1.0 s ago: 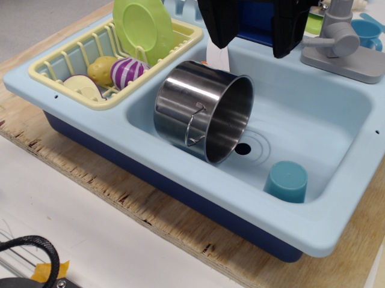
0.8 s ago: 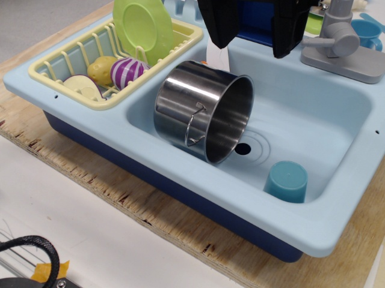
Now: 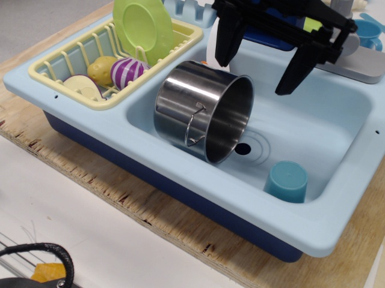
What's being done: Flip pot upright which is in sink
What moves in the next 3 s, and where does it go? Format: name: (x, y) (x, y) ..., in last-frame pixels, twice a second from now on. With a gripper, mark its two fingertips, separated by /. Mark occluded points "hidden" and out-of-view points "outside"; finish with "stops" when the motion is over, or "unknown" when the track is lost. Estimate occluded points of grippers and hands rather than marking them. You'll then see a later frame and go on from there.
stainless steel pot: (203, 112) (203, 112) (203, 112) (192, 108) (194, 100) (234, 98) (217, 112)
toy knife with white blade and yellow handle: (214, 76) (214, 76) (214, 76) (216, 76) (230, 80) (225, 113) (212, 123)
black robot gripper: (222, 65)/(280, 94) (217, 76)/(267, 112) (192, 79)/(239, 112) (182, 78)/(213, 94) (179, 75)/(194, 79) (195, 74)/(207, 77) (187, 73)/(205, 76)

